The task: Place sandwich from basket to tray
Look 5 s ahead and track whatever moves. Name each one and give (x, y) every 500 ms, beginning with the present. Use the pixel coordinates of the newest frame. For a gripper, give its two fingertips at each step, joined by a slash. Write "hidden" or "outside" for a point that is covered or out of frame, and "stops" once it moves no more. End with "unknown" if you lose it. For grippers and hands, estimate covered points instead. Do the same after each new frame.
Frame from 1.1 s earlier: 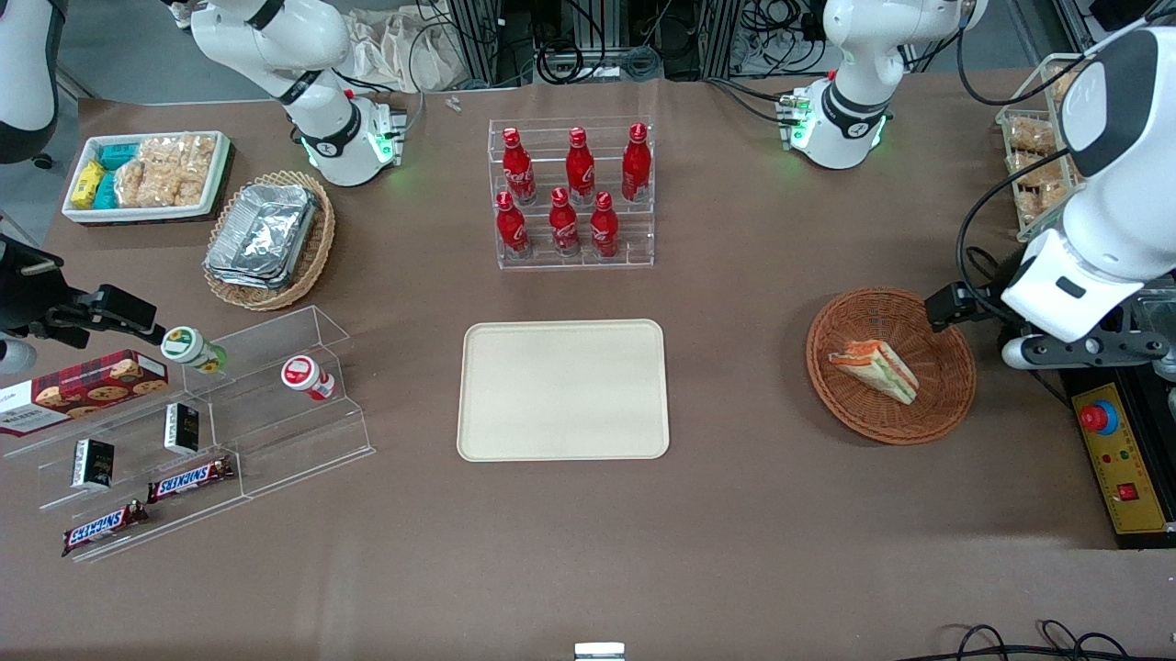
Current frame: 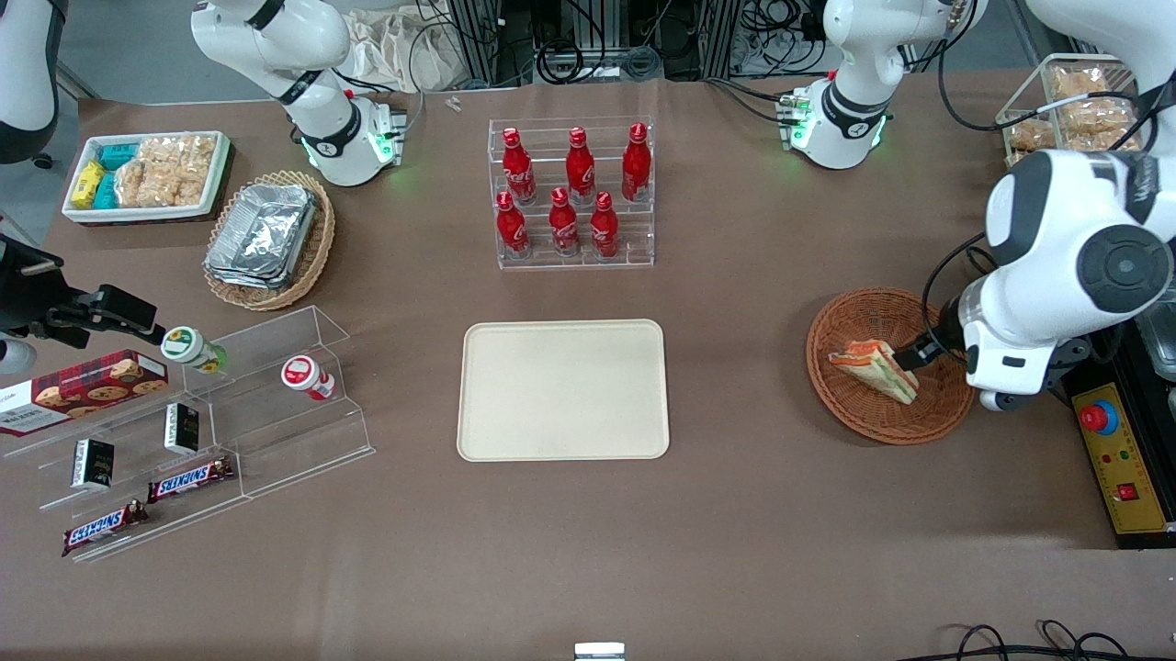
wrapped triangular sandwich: (876, 369) (876, 369) (876, 369) (877, 366) (878, 361) (890, 360) (914, 357) (848, 360) (665, 377) hidden hidden
gripper: (903, 358)/(951, 323) (888, 381)/(914, 336) (884, 379)/(906, 337) (877, 376)/(898, 335) (872, 375)/(891, 336) (879, 371)/(887, 355) (931, 359)/(939, 350) (833, 340)/(845, 336) (648, 368)/(659, 366) (632, 382)/(642, 381) (625, 385)/(653, 385)

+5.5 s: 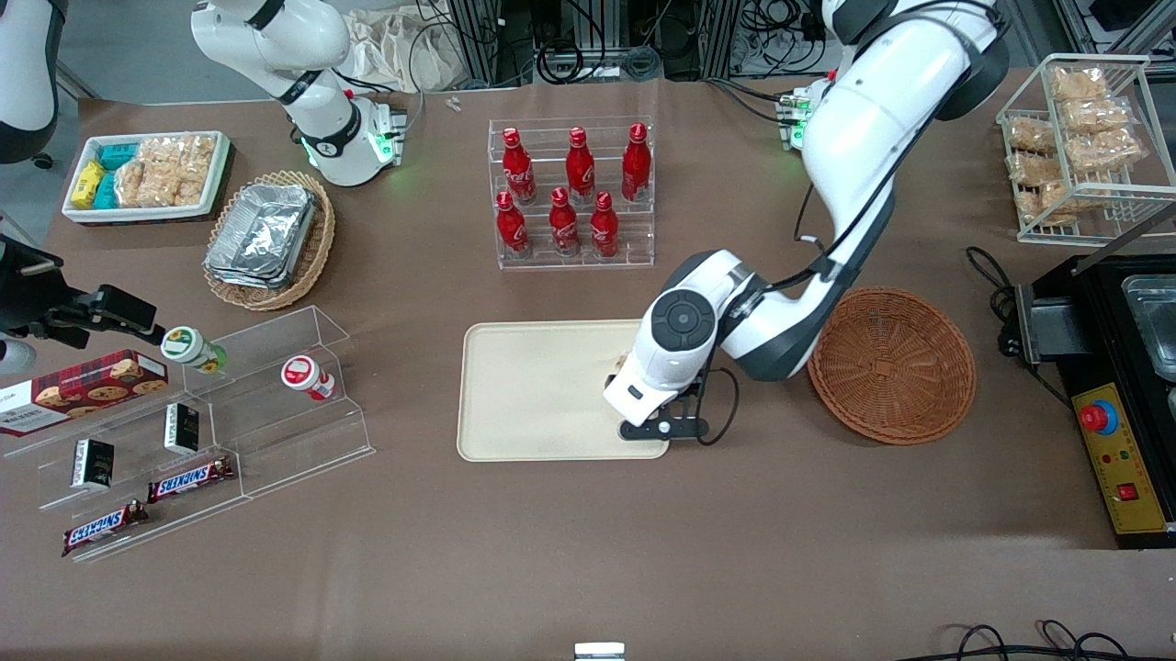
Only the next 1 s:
gripper: (624, 401)/(677, 399) (766, 407)/(828, 392) (885, 381)/(947, 360)

